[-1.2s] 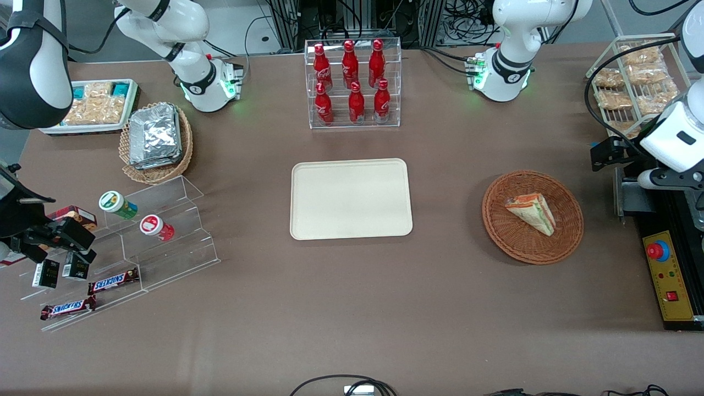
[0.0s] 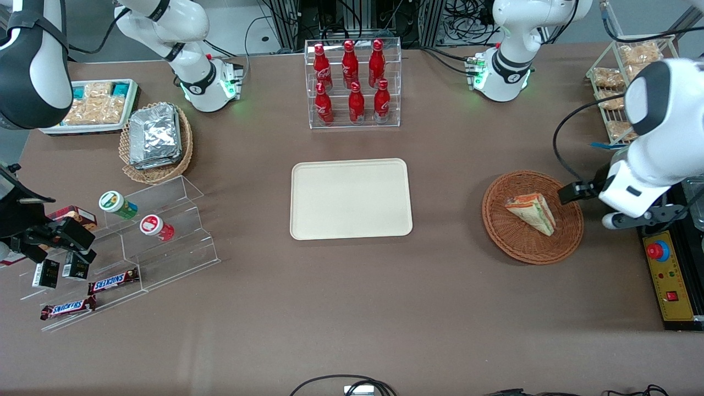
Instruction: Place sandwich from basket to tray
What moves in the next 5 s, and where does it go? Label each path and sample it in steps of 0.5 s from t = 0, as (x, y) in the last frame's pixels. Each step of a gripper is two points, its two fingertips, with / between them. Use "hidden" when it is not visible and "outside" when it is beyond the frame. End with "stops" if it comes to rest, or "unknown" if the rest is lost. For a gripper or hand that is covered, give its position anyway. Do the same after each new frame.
wrapped triangular sandwich: (532, 212) (532, 212) (532, 212) (532, 212) (532, 212) (532, 212) (535, 214) (544, 215) (520, 210) (474, 203) (429, 197)
gripper: (563, 201)/(602, 195) (542, 212)/(573, 199) (533, 214)/(559, 198) (528, 213)/(552, 197) (522, 216)/(543, 200) (526, 217)/(545, 201) (530, 214)/(537, 207) (539, 214)/(545, 209) (530, 211)/(536, 208) (470, 198)/(477, 196) (424, 182)/(431, 182)

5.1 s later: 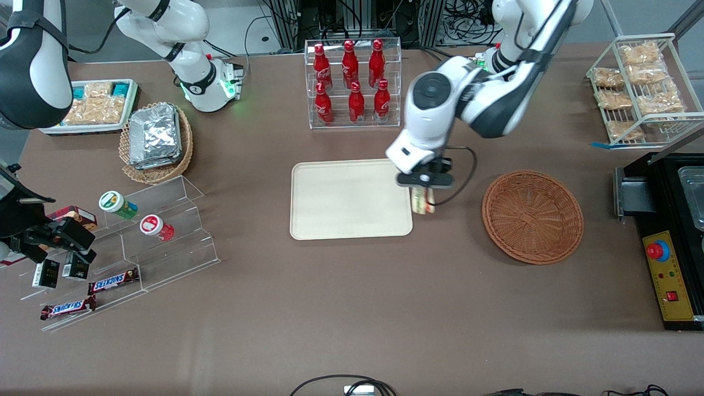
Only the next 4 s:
wrapped triangular sandwich: (422, 196) (395, 187) (385, 185) stops
gripper: (417, 179)/(424, 179) (390, 172)/(396, 173) (381, 177)/(387, 178) (378, 179)/(389, 180) (370, 187)/(399, 186) (386, 210)/(418, 203) (439, 227)/(471, 213) (457, 226)/(491, 210) (524, 204)/(565, 192)

